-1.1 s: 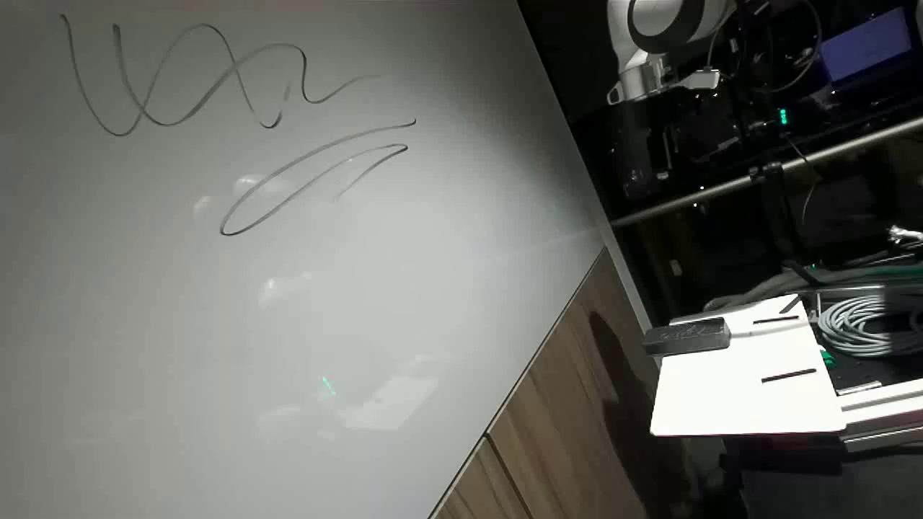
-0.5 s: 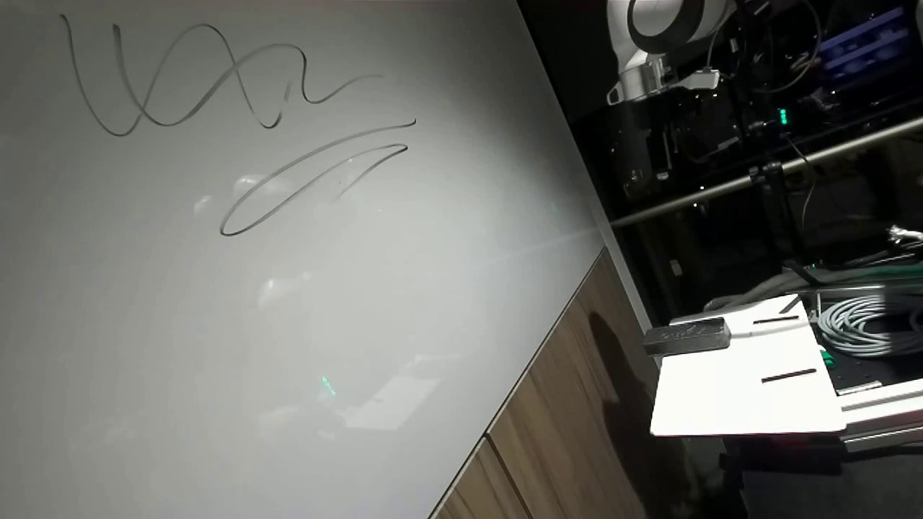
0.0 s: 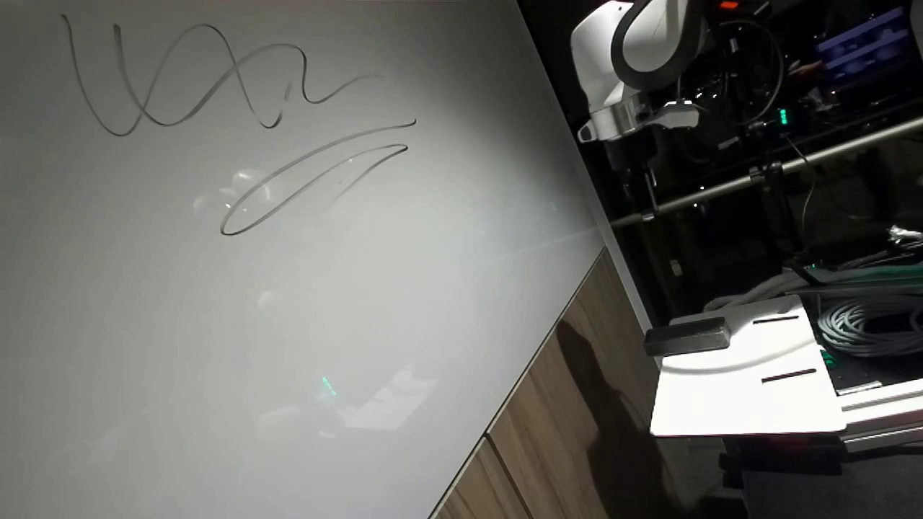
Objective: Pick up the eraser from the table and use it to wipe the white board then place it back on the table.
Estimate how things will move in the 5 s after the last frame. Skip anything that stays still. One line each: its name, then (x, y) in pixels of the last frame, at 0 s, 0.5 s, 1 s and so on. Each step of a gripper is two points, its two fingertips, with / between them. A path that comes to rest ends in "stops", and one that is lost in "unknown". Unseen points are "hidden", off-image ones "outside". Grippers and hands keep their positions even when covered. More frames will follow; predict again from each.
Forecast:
black whiteboard eraser: (687, 337) (687, 337) (687, 337) (687, 337) (687, 337) (687, 337) (687, 337) (687, 337) (662, 328) (568, 274) (462, 214)
gripper: (653, 212)/(654, 230) (639, 245)/(633, 265) (651, 270)/(650, 296) (676, 289)/(678, 321) (690, 312)/(691, 344) (688, 313)/(690, 346) (692, 313)/(694, 345) (693, 325)/(696, 345) (681, 322)/(685, 341) (580, 267)/(582, 284) (472, 210)/(469, 227)

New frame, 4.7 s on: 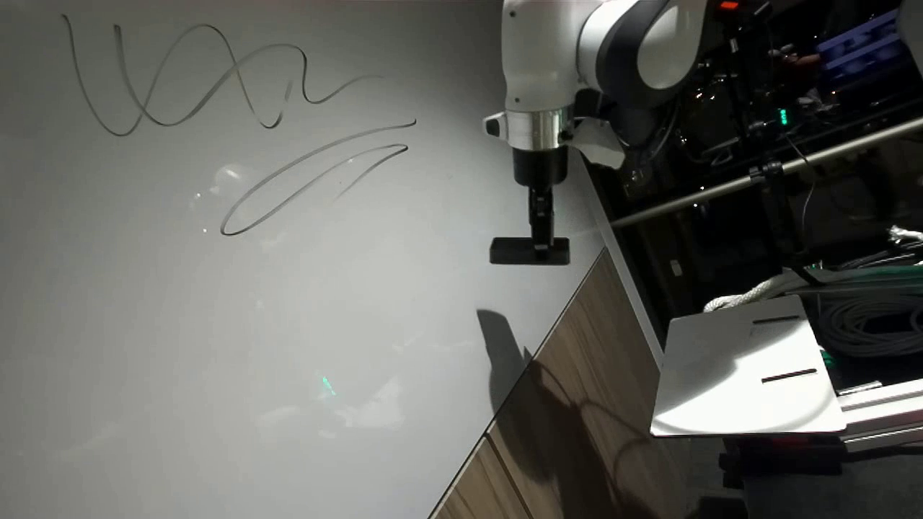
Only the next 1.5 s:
black whiteboard eraser: (529, 251) (429, 196) (328, 141) (261, 104)
gripper: (541, 244)/(542, 260) (441, 198)/(437, 214) (348, 169)/(339, 185) (270, 76)/(256, 93)

